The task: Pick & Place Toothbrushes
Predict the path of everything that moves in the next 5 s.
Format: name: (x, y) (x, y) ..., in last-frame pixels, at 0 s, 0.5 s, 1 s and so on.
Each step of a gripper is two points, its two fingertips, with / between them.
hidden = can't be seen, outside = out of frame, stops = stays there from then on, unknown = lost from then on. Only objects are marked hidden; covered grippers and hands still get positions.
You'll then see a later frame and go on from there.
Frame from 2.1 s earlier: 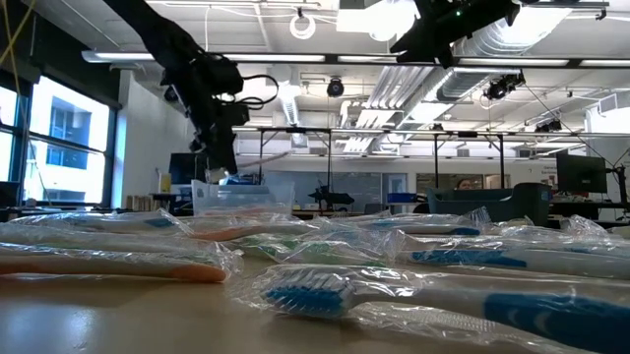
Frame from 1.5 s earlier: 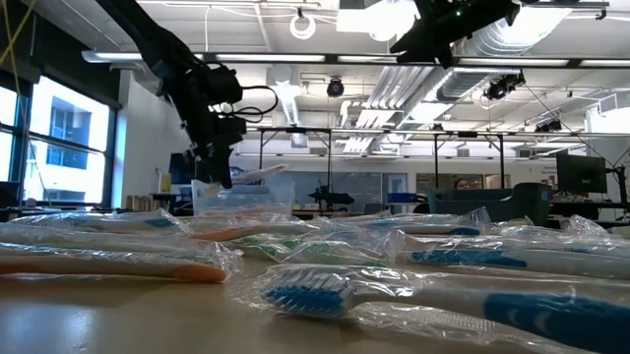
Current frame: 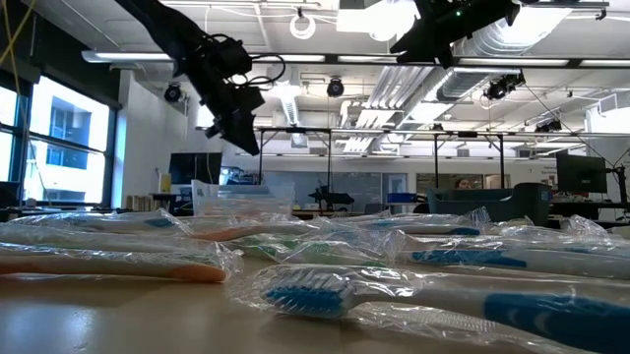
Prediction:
robot's left gripper: (255, 153)/(257, 152) (263, 143)/(263, 143) (256, 119)/(256, 119) (237, 83)/(237, 83) (210, 74)/(210, 74) (209, 75)/(209, 75) (211, 78)/(211, 78) (211, 91)/(211, 91) (194, 101)/(194, 101) (192, 117)/(189, 114) (193, 127)/(190, 124)

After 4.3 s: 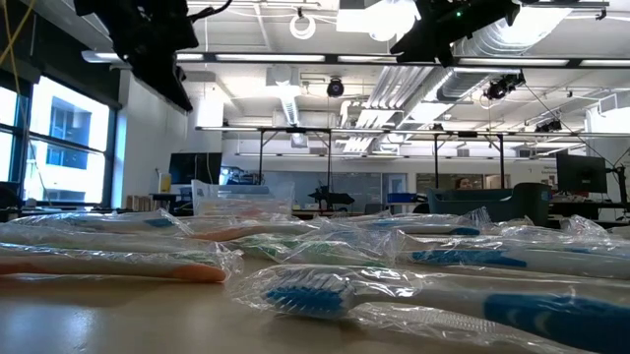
robot's left gripper: (190, 110)/(189, 109) (193, 127)/(190, 123) (184, 131)/(180, 127) (178, 141)/(171, 137) (172, 173)/(162, 170) (159, 195)/(148, 192) (160, 210)/(149, 209) (159, 214)/(148, 212) (143, 225)/(130, 224) (137, 231)/(135, 231) (178, 210)/(177, 210)

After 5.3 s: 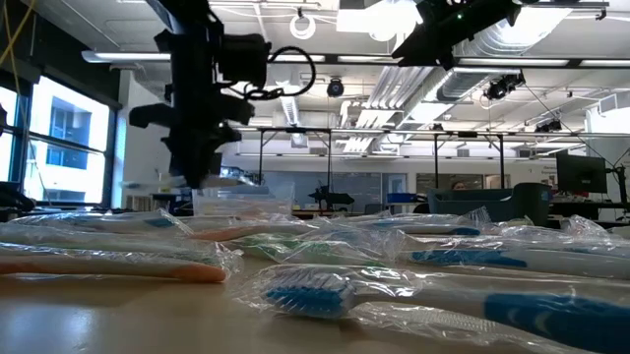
wrapped white toothbrush: (183, 183) (205, 130) (213, 77) (163, 32) (120, 7) hidden hidden hidden hidden hidden hidden
robot's left gripper: (198, 187)/(197, 187) (237, 126)/(236, 126) (232, 85)/(233, 85) (179, 42)/(181, 41) outside outside outside outside outside outside outside

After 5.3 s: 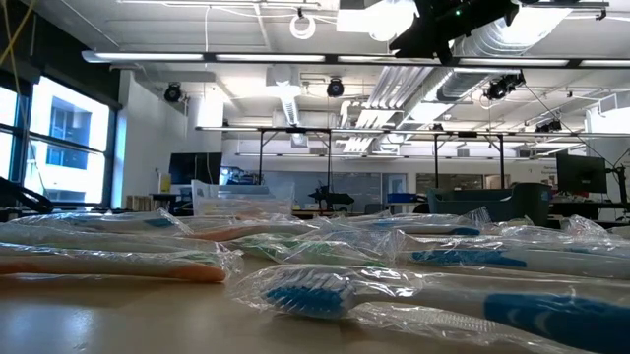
robot's left gripper: outside outside (71, 94)/(89, 99) (132, 107)/(146, 112) (168, 107)/(178, 112) (185, 93)/(188, 94) (194, 96)/(194, 96) (205, 102)/(205, 102) (222, 110)/(222, 110) (257, 123)/(257, 123) (267, 131)/(267, 131)
robot's right gripper: (390, 49)/(395, 56) (390, 49)/(395, 56) (390, 50)/(395, 56) (390, 50)/(395, 55) (390, 51)/(395, 55) (392, 54)/(398, 58) (392, 54)/(398, 58) (393, 55)/(398, 58) (393, 55)/(398, 58) (393, 57)/(399, 60) (396, 64)/(401, 67)

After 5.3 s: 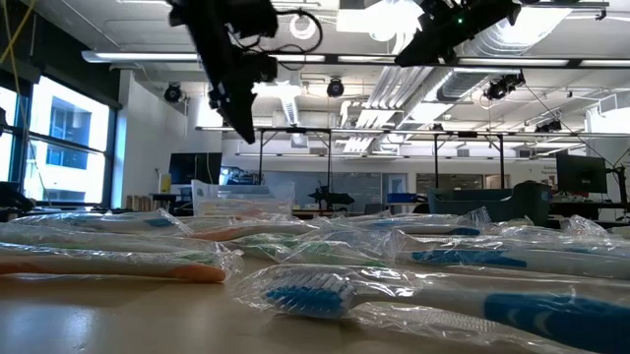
wrapped white and orange toothbrush: hidden hidden hidden hidden hidden hidden hidden hidden (443, 210) (418, 175) (379, 123)
robot's left gripper: (251, 142)/(251, 142) (217, 100)/(217, 100) (188, 70)/(188, 70) (183, 66)/(183, 66) (183, 65)/(183, 65) (184, 65)/(184, 65) (184, 65)/(184, 65) (184, 65)/(184, 65) (184, 65)/(184, 65) (182, 68)/(182, 68) (193, 66)/(193, 66)
robot's right gripper: (395, 63)/(401, 66) (390, 58)/(396, 64) (389, 75)/(394, 83) (386, 127)/(393, 136) (387, 197)/(399, 202) (382, 212)/(394, 215) (386, 221)/(394, 222) (389, 224)/(393, 224) (392, 219)/(392, 219) (375, 161)/(375, 161) (351, 92)/(351, 92)

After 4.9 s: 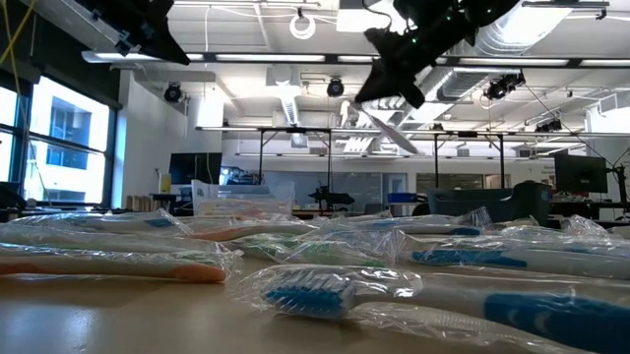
wrapped white and orange toothbrush: (384, 128) (363, 106) (349, 87) (328, 81) (313, 80) (307, 70) (301, 62) stops
robot's left gripper: (190, 63)/(190, 63) (221, 69)/(221, 69) (238, 85)/(238, 85) (244, 89)/(244, 89) (254, 79)/(255, 73) (260, 75)/(261, 70) (265, 73)/(267, 64) (296, 77)/(300, 68) (311, 84)/(314, 74) (312, 84)/(313, 80) (312, 83)/(312, 81)
robot's right gripper: (355, 99)/(355, 99) (343, 73)/(343, 73) (338, 56)/(339, 57) (322, 46)/(322, 46) (316, 42)/(316, 43) (312, 31)/(312, 31) (308, 19)/(308, 19) stops

